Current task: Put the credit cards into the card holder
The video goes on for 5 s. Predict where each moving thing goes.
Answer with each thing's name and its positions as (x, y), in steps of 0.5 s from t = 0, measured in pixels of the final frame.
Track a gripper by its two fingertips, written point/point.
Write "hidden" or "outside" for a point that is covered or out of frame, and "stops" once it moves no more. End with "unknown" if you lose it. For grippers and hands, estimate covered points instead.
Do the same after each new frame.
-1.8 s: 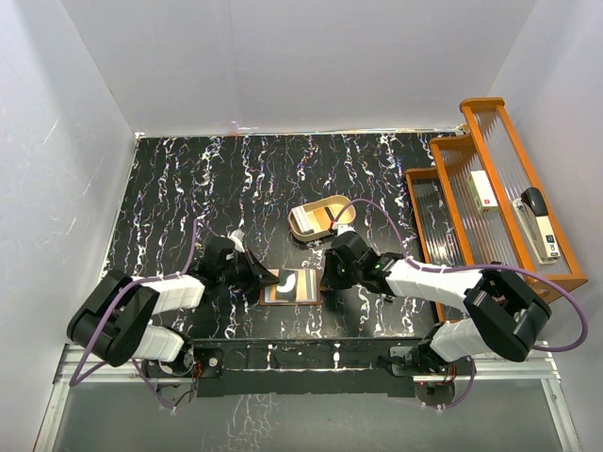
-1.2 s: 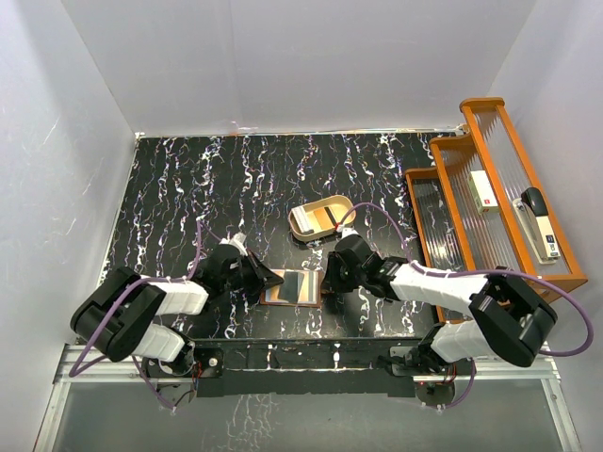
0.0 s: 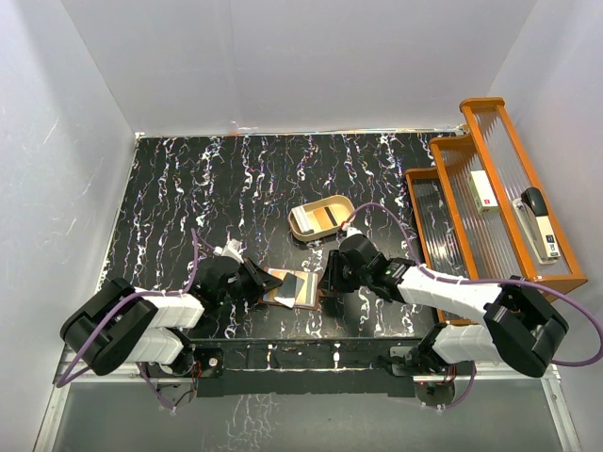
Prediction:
robot's left gripper: (280, 281)/(281, 280) (284, 286)/(288, 283) (288, 288)/(291, 285) (292, 287)/(293, 287) (290, 285)/(291, 284) (289, 283)/(290, 283) (289, 283)/(290, 282) (288, 280)/(289, 280) (288, 277)/(289, 277) (285, 276)/(286, 275) (282, 275)/(283, 274)
robot's right gripper: (319, 285)/(325, 286) (312, 282)/(319, 282) (313, 288)/(320, 288) (312, 288)/(318, 288) (321, 279)/(333, 277) (327, 282)/(344, 280) (326, 282)/(349, 279) (330, 284)/(335, 283) (329, 287)/(331, 287) stops

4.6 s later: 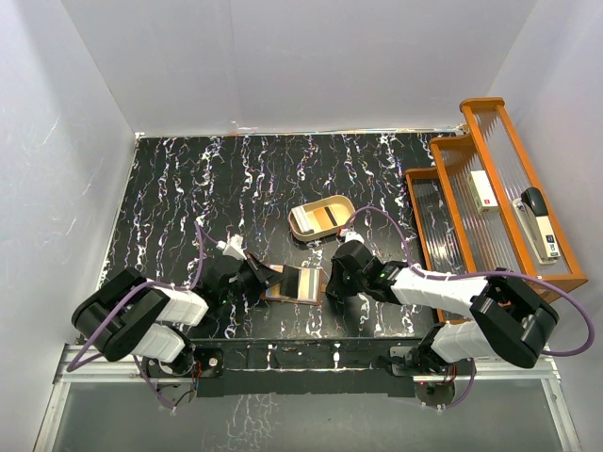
black credit card: (290, 282) (291, 282) (294, 283) (298, 284) (300, 284) (302, 285) (307, 285) (304, 285) (302, 285) (304, 285) (308, 286)
robot's left gripper: (283, 275)/(284, 274) (283, 276)/(284, 276) (288, 277)/(289, 277) (290, 280)/(297, 276) (285, 280)/(295, 275) (291, 280)/(299, 276) (297, 282)/(305, 279) (274, 270)/(291, 265) (251, 281)/(270, 271) (261, 283)/(279, 271) (273, 276)/(285, 264)

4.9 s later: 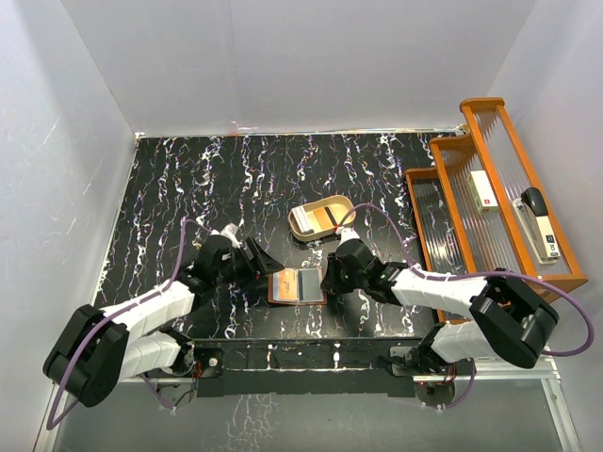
robot's left gripper: (268, 278)/(283, 267) (287, 278)/(297, 269) (295, 279)/(305, 273) (294, 278)/(303, 274) (297, 281)/(299, 280) stops
robot's right gripper: (322, 285)/(324, 285) (315, 285)/(317, 285) (319, 287)/(326, 286) (317, 281)/(327, 281) (311, 279)/(327, 279) (308, 280)/(322, 280) (306, 282)/(318, 282) (303, 281)/(313, 282) (315, 276)/(322, 276) (313, 282)/(320, 282) (312, 281)/(317, 280)

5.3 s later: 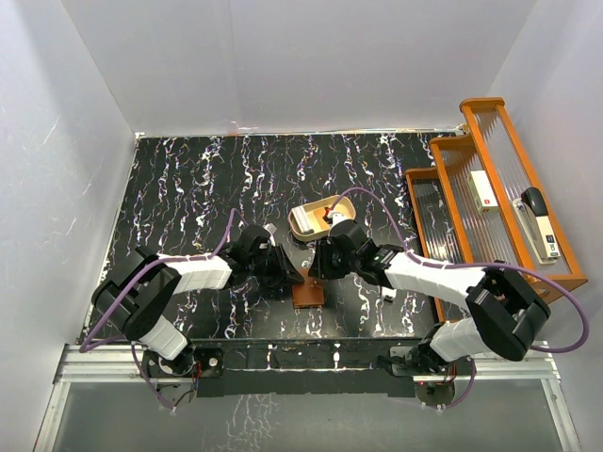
robot's right gripper: (309, 273)/(316, 272) (309, 280)/(314, 280) (311, 283)/(315, 282) (315, 283)/(319, 282) (313, 283)/(316, 283) (313, 284)/(316, 284) (312, 284)/(315, 284) (313, 279)/(316, 279) (314, 282)/(318, 282) stops

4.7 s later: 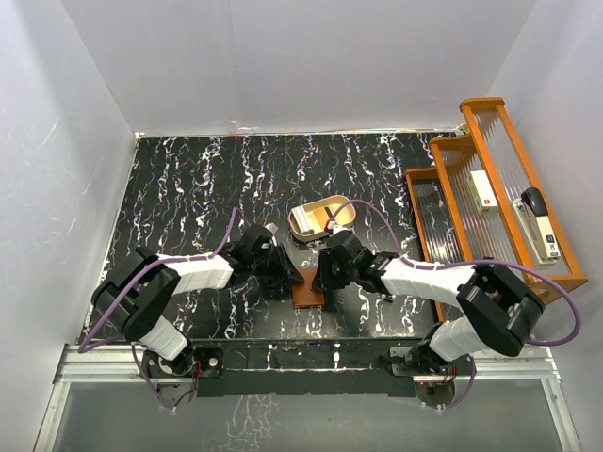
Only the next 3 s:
robot's left gripper: (299, 282)/(303, 280) (300, 282)/(303, 280) (300, 282)/(303, 280) (299, 282)/(302, 280) (276, 274)/(288, 268) (245, 239)/(275, 232) (225, 245)/(252, 242)
robot's right gripper: (313, 284)/(316, 284) (312, 283)/(315, 283) (313, 284)/(315, 283) (313, 285)/(315, 285) (313, 281)/(322, 279) (315, 236)/(349, 232) (324, 237)/(358, 234)

